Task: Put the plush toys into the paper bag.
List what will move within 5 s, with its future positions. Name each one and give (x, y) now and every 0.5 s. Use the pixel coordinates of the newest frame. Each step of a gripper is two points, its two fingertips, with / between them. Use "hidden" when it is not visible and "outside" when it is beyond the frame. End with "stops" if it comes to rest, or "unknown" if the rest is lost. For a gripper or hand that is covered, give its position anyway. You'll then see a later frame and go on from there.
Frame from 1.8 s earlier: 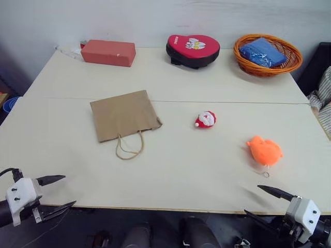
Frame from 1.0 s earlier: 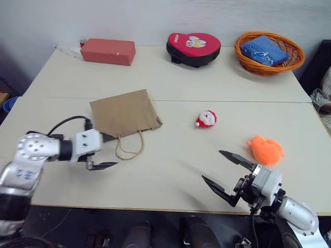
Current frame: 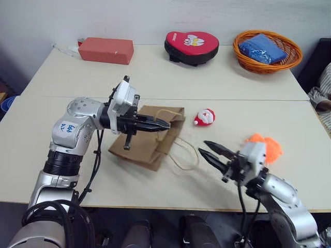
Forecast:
brown paper bag: (148, 137) (153, 139) (153, 144) (153, 138) (153, 143) (158, 139) (158, 143) (159, 145) (158, 145) (156, 145) (150, 142)
orange plush toy: (265, 151) (265, 151) (265, 151) (265, 151) (265, 151) (265, 151) (265, 146) (263, 139) (257, 131) (252, 128) (201, 142)
left gripper: (170, 125)/(170, 127) (176, 131)/(176, 133) (175, 125)/(175, 127) (159, 89)/(159, 92) (163, 106)/(163, 109) (169, 117)/(169, 119) (173, 127)/(173, 129) (175, 133)/(175, 135) (176, 133)/(176, 135) (176, 132)/(176, 135) (172, 128)/(172, 130)
right gripper: (204, 141)/(198, 148) (170, 146)/(169, 148) (160, 145)/(159, 148) (159, 147)/(158, 149) (165, 143)/(161, 151) (236, 147)/(220, 166) (261, 148)/(240, 165) (276, 142)/(253, 157) (268, 127)/(250, 142) (253, 122)/(246, 128) (199, 138)/(197, 142)

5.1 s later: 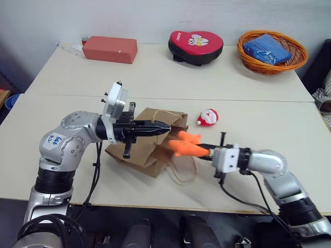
brown paper bag: (148, 141) (148, 144) (149, 147) (150, 147) (150, 147) (151, 147) (151, 148) (151, 148) (149, 147) (144, 148) (142, 148)
orange plush toy: (188, 145) (171, 143) (165, 149) (163, 151) (162, 151) (162, 151) (162, 152) (162, 152) (161, 152) (157, 152) (156, 153)
Santa plush toy: (206, 119) (206, 119) (206, 119) (206, 119) (206, 119) (206, 119) (205, 119) (209, 120) (183, 147) (170, 139) (166, 135)
left gripper: (171, 127)/(171, 129) (173, 129)/(173, 131) (176, 132)/(176, 134) (176, 132)/(176, 134) (174, 131)/(174, 134) stops
right gripper: (186, 142)/(185, 146) (171, 139)/(169, 145) (165, 133)/(161, 158) (191, 133)/(182, 163) (254, 141)/(236, 160) (246, 117)/(231, 136) (197, 105)/(194, 127) (204, 115)/(203, 121) (179, 142)/(179, 150) (164, 135)/(164, 144) (164, 128)/(163, 144)

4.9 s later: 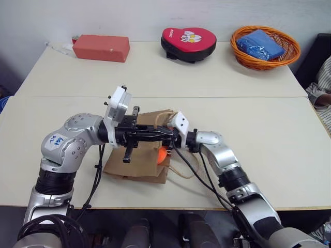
brown paper bag: (142, 148) (144, 148) (145, 147) (146, 147) (143, 148) (140, 148) (135, 149) (138, 150) (141, 152) stops
orange plush toy: (156, 152) (157, 153) (158, 153) (158, 153) (156, 153) (153, 153) (149, 154) (151, 155) (153, 157) stops
Santa plush toy: (165, 134) (170, 137) (176, 137) (181, 136) (173, 136) (166, 137) (156, 137) (159, 138) (161, 139) stops
left gripper: (174, 133)/(174, 135) (171, 133)/(171, 135) (171, 133)/(171, 135) (170, 133)/(170, 135) (170, 133)/(170, 135) (170, 134)/(170, 136) (170, 133)/(170, 135) (168, 134)/(168, 136) stops
right gripper: (158, 128)/(157, 144) (191, 126)/(187, 141) (195, 127)/(189, 144) (192, 128)/(185, 148) (179, 130)/(173, 145) (165, 132)/(162, 143) (151, 134)/(149, 142) (174, 143)/(172, 151) (198, 152)/(194, 160) (211, 162)/(207, 167) (190, 162)/(190, 164)

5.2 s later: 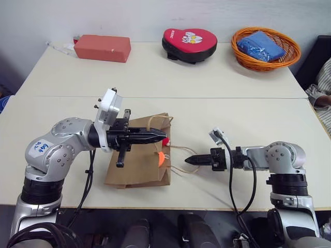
brown paper bag: (141, 153) (159, 137) (173, 121) (173, 120) (175, 120) (178, 120) (178, 119) (175, 118) (174, 122) (171, 133) (174, 137)
orange plush toy: (153, 158) (163, 140) (174, 124) (173, 123) (176, 124) (178, 124) (176, 122) (172, 120) (170, 124) (168, 135) (170, 139)
Santa plush toy: (161, 141) (172, 121) (183, 112) (181, 112) (184, 112) (187, 112) (186, 111) (184, 111) hidden hidden hidden
left gripper: (167, 134)/(167, 136) (169, 109)/(169, 112) (170, 89)/(170, 92) (159, 89)/(162, 103) (142, 106)/(150, 132) (141, 126)/(155, 148) (152, 124)/(171, 141) (156, 122)/(172, 134) (154, 127)/(161, 132) (143, 133)/(145, 135) (134, 131)/(136, 141)
right gripper: (185, 160)/(185, 161) (208, 113)/(208, 115) (208, 85)/(208, 87) (205, 96)/(204, 98) (219, 117)/(216, 131) (213, 137)/(211, 149) (185, 144)/(185, 146) (171, 143)/(171, 145) (185, 144)/(185, 146) (223, 147)/(223, 149) (232, 146)/(230, 153)

